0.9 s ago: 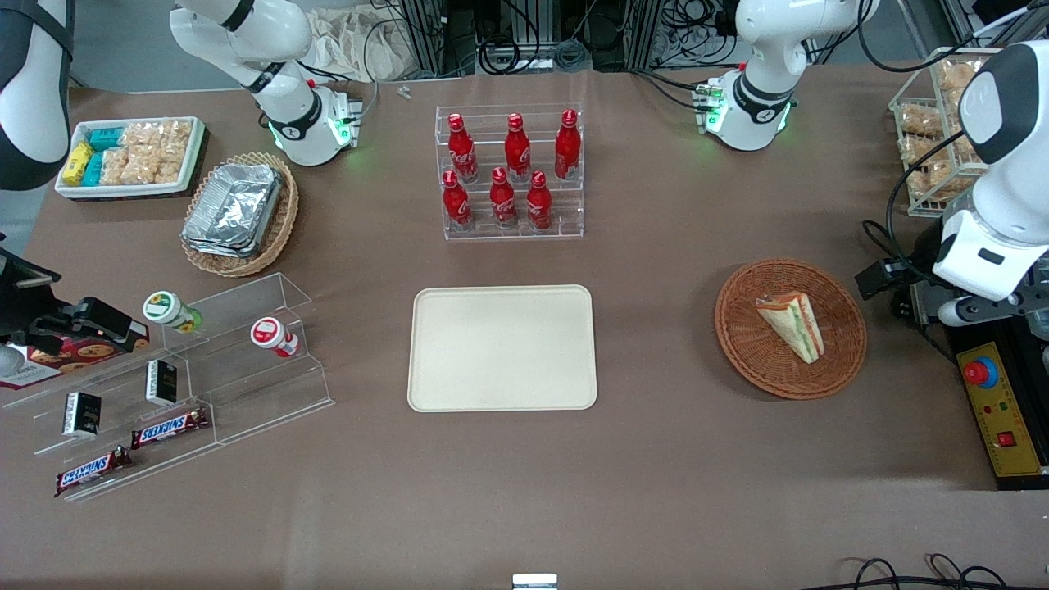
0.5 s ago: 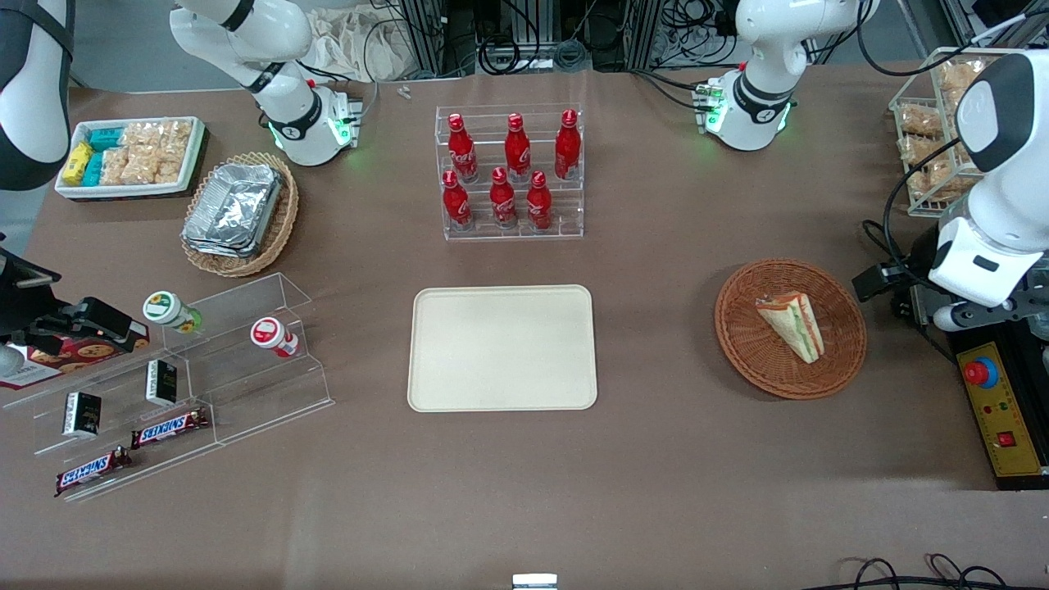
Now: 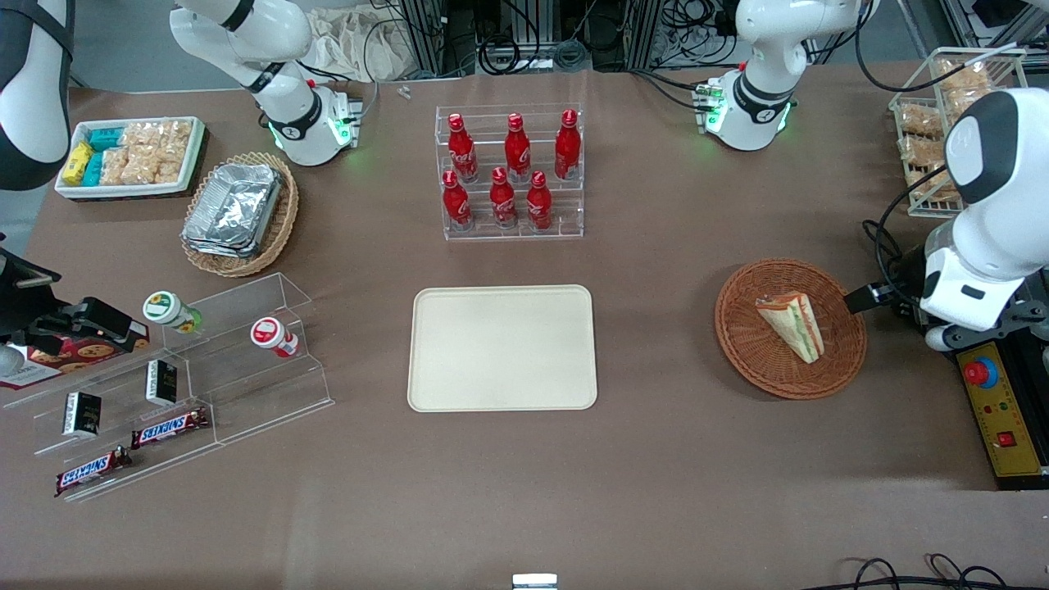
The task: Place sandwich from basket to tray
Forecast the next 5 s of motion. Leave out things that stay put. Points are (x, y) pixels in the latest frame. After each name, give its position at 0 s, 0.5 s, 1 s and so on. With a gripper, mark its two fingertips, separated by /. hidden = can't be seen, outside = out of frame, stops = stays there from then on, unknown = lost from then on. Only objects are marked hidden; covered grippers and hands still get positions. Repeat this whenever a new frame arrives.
triangular sandwich: (793, 323) (793, 323) (793, 323) (793, 323) (793, 323) (793, 323) (793, 323) (797, 321) (848, 313) (814, 316) (682, 315)
gripper: (851, 310)/(904, 291) (828, 329)/(870, 302) (804, 326)/(841, 300) (799, 324)/(832, 297) (792, 322)/(822, 296) (779, 325)/(808, 299) (779, 324)/(803, 303) (787, 318)/(798, 309) (844, 304)/(854, 300) (807, 297)/(817, 296) (655, 294)/(664, 292)

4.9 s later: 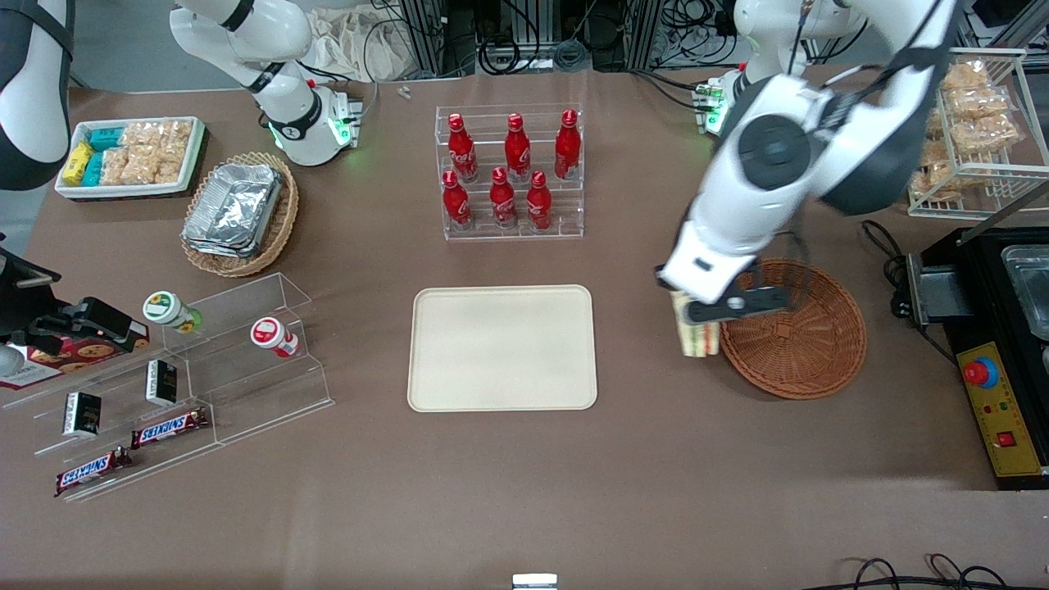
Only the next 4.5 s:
triangular sandwich: (697, 313) (628, 323) (580, 339) (570, 348) stops
gripper: (682, 293)/(691, 291) (618, 304)/(626, 302) (564, 321)/(572, 320) (562, 337)/(570, 336) (561, 338)/(576, 337) (553, 350)/(598, 345) (631, 336)/(689, 332) (744, 311)/(810, 305) (877, 288)/(947, 292) (919, 252)/(993, 259)

